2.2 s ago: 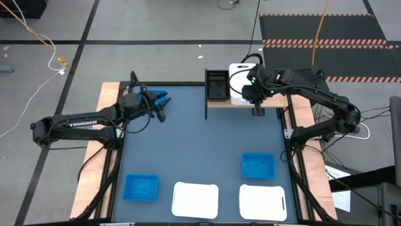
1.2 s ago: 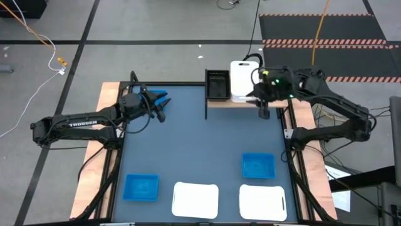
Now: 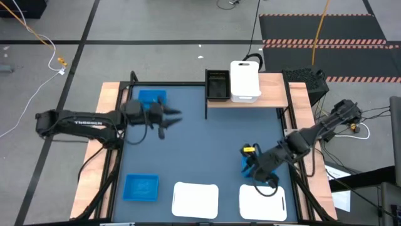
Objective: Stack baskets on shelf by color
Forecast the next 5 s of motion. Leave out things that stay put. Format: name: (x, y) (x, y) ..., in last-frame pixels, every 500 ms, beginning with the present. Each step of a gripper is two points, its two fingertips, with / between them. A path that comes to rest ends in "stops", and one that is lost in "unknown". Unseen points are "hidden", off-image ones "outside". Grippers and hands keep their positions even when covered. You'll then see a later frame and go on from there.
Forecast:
robot's left gripper: (182, 114)/(183, 120) (192, 143)/(192, 151) (202, 139)/(202, 146) (202, 134)/(204, 141) (203, 152)/(204, 159) (215, 166)/(215, 172) (213, 167)/(214, 174) (214, 164)/(215, 170) (215, 159)/(216, 165) stops
robot's right gripper: (246, 176)/(243, 171) (266, 187)/(262, 184) (277, 179)/(274, 175) (277, 183)/(273, 180) (286, 194)/(282, 191) (293, 191)/(286, 186) (295, 187)/(288, 183) (290, 196)/(283, 194) (282, 194)/(276, 193) (282, 197)/(275, 197) (280, 190)/(273, 188)

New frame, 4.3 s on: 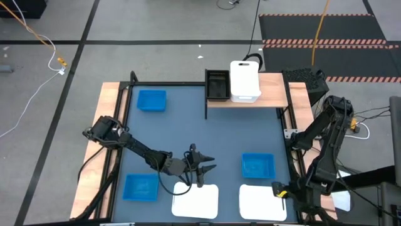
white plastic basket: (263, 203) (263, 203) (263, 203) (263, 203) (256, 202) (249, 194) (260, 51) (253, 60) (246, 65) (249, 70) (247, 80)
robot's left gripper: (214, 159)/(216, 166) (214, 158)/(216, 164) (215, 157)/(216, 163) (215, 154)/(217, 159) (215, 154)/(217, 159) (207, 147)/(208, 153) (200, 123)/(202, 130) (198, 116)/(200, 122) (198, 113)/(199, 119) (196, 113)/(198, 119) (191, 108)/(192, 113)
robot's right gripper: (285, 200)/(278, 199) (280, 187)/(273, 186) (273, 194)/(266, 191) (289, 202)/(282, 201) (277, 197)/(275, 197) (276, 193)/(276, 193) (260, 90)/(260, 89) (249, 86)/(249, 86) (250, 83)/(250, 83) (253, 89)/(253, 88) (253, 92)/(253, 90)

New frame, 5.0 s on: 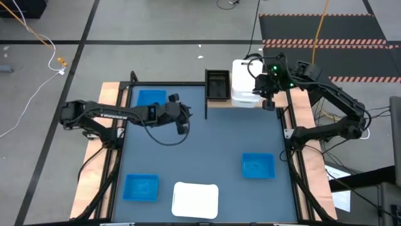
white plastic basket: (195, 200) (195, 200) (195, 200) (195, 200) (195, 200) (195, 200) (197, 200) (203, 183) (230, 94) (246, 62) (250, 64)
robot's left gripper: (191, 108)/(192, 113) (191, 88)/(193, 94) (190, 82)/(193, 88) (188, 89)/(191, 95) (184, 111)/(186, 116) (171, 122)/(174, 126) (176, 131)/(179, 135) (178, 124)/(182, 129) (181, 109)/(184, 114) (187, 109)/(190, 115) (195, 117)/(198, 123)
robot's right gripper: (253, 92)/(253, 90) (252, 95)/(252, 90) (257, 103)/(256, 98) (234, 152)/(231, 148) (221, 182)/(218, 179) (219, 194)/(214, 192) (220, 196)/(216, 194) (221, 180)/(221, 180) (233, 116)/(233, 116) (251, 84)/(251, 84) (253, 89)/(253, 89)

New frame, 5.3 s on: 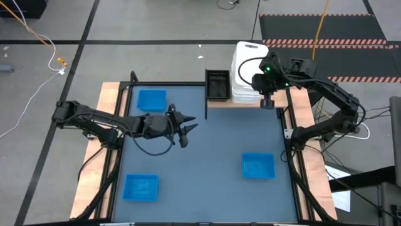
white plastic basket: (250, 66) (251, 68) (250, 70) (250, 73) stops
blue plastic basket: (258, 166) (258, 166) (258, 166) (258, 166) (258, 166) (258, 166) (258, 166) (259, 166) (250, 165) (240, 163) (233, 163)
robot's right gripper: (255, 88)/(255, 88) (256, 90)/(256, 90) (258, 87)/(259, 83) (254, 86)/(255, 84) (243, 100)/(243, 98) (242, 141)/(241, 139) (267, 157)/(265, 155) (276, 165)/(270, 159) (270, 166)/(266, 163) (257, 163)/(254, 161) (249, 164)/(246, 162)

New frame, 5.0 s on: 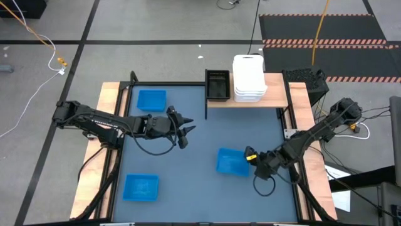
blue plastic basket: (233, 163) (230, 160) (229, 158) (229, 156) (239, 129) (264, 76) (279, 71) (282, 76) (276, 82) (275, 85) (275, 87)
robot's right gripper: (249, 164)/(246, 162) (245, 163)/(244, 162) (243, 164)/(242, 163) (241, 164)/(238, 162) (243, 159)/(243, 158) (274, 89)/(274, 89) (277, 87)/(277, 87) (279, 94)/(279, 94) (276, 98)/(276, 98) (277, 101)/(277, 98) (282, 95)/(282, 91)

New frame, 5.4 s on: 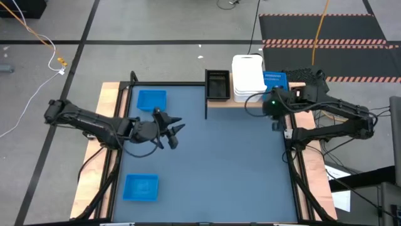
blue plastic basket: (141, 188) (141, 188) (141, 188) (141, 188) (150, 184) (161, 179) (172, 174) (206, 143) (245, 105) (278, 75) (285, 75)
robot's left gripper: (182, 119)/(185, 124) (178, 146)/(181, 151) (163, 178)/(165, 183) (152, 161)/(156, 164) (145, 168)/(149, 172) (142, 166)/(146, 170) (141, 151)/(145, 155) (156, 143)/(159, 149) (162, 139)/(165, 145) (171, 130)/(173, 136) (170, 132)/(172, 138)
robot's right gripper: (268, 114)/(268, 110) (235, 146)/(232, 142) (203, 169)/(199, 163) (173, 183)/(168, 177) (160, 190)/(155, 185) (163, 185)/(158, 182) (177, 179)/(177, 179) (240, 151)/(240, 151) (277, 115)/(277, 115) (277, 90)/(277, 90) (283, 91)/(283, 91)

